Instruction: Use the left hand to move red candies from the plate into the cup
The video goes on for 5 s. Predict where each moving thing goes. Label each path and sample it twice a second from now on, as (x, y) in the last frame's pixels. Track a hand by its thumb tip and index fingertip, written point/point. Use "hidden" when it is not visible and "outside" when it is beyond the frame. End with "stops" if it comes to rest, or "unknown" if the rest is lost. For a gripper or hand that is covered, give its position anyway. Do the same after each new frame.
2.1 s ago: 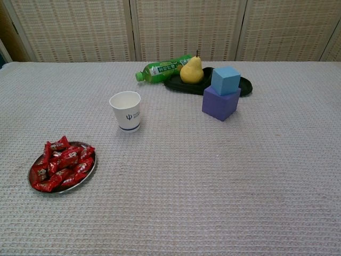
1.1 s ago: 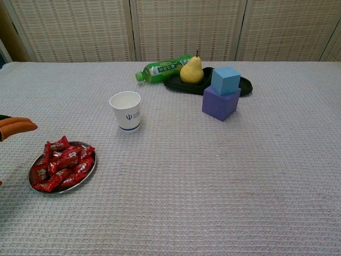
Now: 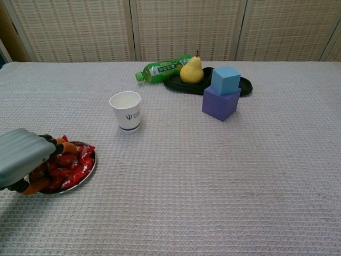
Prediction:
red wrapped candy: (65, 161) (52, 166) (49, 165) (53, 149) (80, 108) (122, 89) (131, 87) (127, 95) (128, 117) hidden hidden
red wrapped candy: (44, 186) (29, 192) (22, 192) stops
red wrapped candy: (38, 172) (32, 173) hidden (26, 167) stops
red wrapped candy: (56, 182) (58, 189) (38, 206) stops
red wrapped candy: (52, 167) (43, 173) stops
robot hand with orange fingertips: (50, 181)/(77, 153) (52, 183)/(66, 165) (58, 174)/(62, 165) (63, 155)/(65, 151) (88, 111)/(89, 107) (128, 93)/(129, 88) (137, 91)/(137, 87) (133, 98)/(133, 94) (131, 99)/(143, 84) (117, 110)/(137, 82) (69, 153)/(98, 114)

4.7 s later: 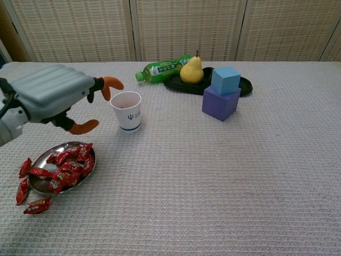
red wrapped candy: (85, 153) (85, 153) (85, 153) (85, 153) (76, 159) (68, 167) (64, 169) (61, 166) (67, 143) (99, 99) (127, 90)
red wrapped candy: (74, 151) (74, 151) hidden (74, 151) (67, 161) (58, 168) (53, 166) (49, 160) (54, 131) (85, 89) (115, 81)
red wrapped candy: (22, 192) (22, 192) (22, 192) (22, 192) (22, 193) (22, 194) (11, 200) (1, 205) stops
red wrapped candy: (25, 167) (25, 167) hidden hidden hidden hidden hidden (11, 191) stops
red wrapped candy: (41, 173) (41, 173) (41, 173) hidden hidden hidden hidden hidden (20, 167) stops
robot hand with orange fingertips: (99, 122)/(123, 89) (43, 180)/(76, 135) (68, 188)/(101, 143) (72, 176)/(100, 142) (68, 179)/(86, 161) (65, 176)/(73, 168) (60, 173)/(64, 167) (56, 166)/(58, 163) (63, 141)/(64, 137) (96, 101)/(98, 96) (123, 91)/(124, 87)

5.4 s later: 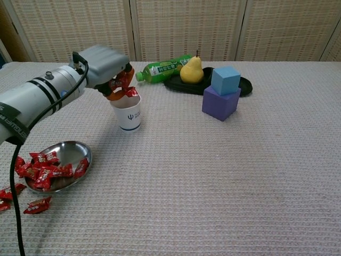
red wrapped candy: (129, 92) (130, 104) (129, 111) hidden hidden hidden hidden hidden hidden hidden hidden
red wrapped candy: (118, 82) (123, 92) (126, 99) (128, 106) stops
red wrapped candy: (12, 191) (12, 191) (12, 191) (12, 191) (12, 191) (12, 191) (12, 191) (9, 195) (7, 197) (1, 203) (0, 193)
robot hand with orange fingertips: (125, 92)/(126, 87) (125, 99)/(129, 96) (126, 100)/(133, 95) (123, 96)/(137, 84) (75, 118)/(98, 95) (4, 179)/(30, 147) (0, 209)/(23, 174) (0, 211)/(16, 188) (0, 209)/(9, 194) (0, 208)/(2, 200) (0, 199)/(0, 190)

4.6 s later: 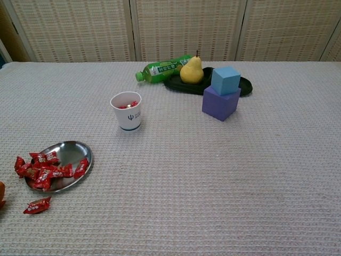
red wrapped candy: hidden hidden (36, 126) (67, 108) (103, 96) (122, 94) (122, 100) (120, 103) stops
red wrapped candy: (0, 204) (0, 190) (35, 142) (77, 106) (109, 95) (126, 92) (133, 98) (136, 100) stops
robot hand with orange fingertips: (0, 208)/(0, 202) (0, 197)/(0, 188) (37, 148)/(38, 140) (80, 111)/(81, 105) (112, 99)/(113, 94) (129, 97)/(130, 92) (130, 100)/(134, 94) (130, 96)/(139, 85) (93, 125)/(115, 101) (22, 195)/(46, 166) (31, 212)/(54, 184)

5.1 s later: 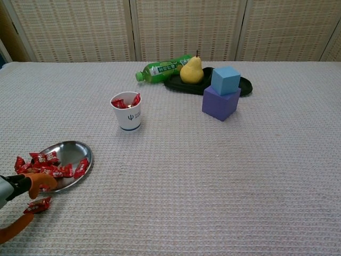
red wrapped candy: (38, 206) (38, 206) (28, 210) (15, 201) (22, 167) (52, 122) (106, 99) (129, 93) (128, 100) stops
robot hand with orange fingertips: (32, 215)/(55, 187) (34, 218)/(52, 195) (35, 216)/(38, 205) (24, 205)/(25, 197) (31, 172)/(32, 164) (60, 127)/(59, 120) (112, 104)/(111, 98) (135, 99)/(134, 93) (132, 101)/(141, 86) (95, 124)/(114, 96) (24, 169)/(47, 139)

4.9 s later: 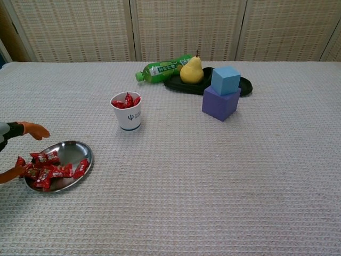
red wrapped candy: (20, 165) (20, 165) (20, 165) (15, 167) (12, 167) (22, 146) (92, 103) (118, 90) (120, 94) (117, 98) (117, 98)
robot hand with orange fingertips: (25, 168)/(49, 136) (21, 175)/(41, 150) (18, 179)/(36, 159) (23, 173)/(26, 167) (22, 174)/(22, 168) (32, 152)/(32, 146) (100, 109)/(100, 104) (126, 97)/(127, 90) (125, 95)/(134, 80) (95, 124)/(112, 100) (52, 160)/(73, 136)

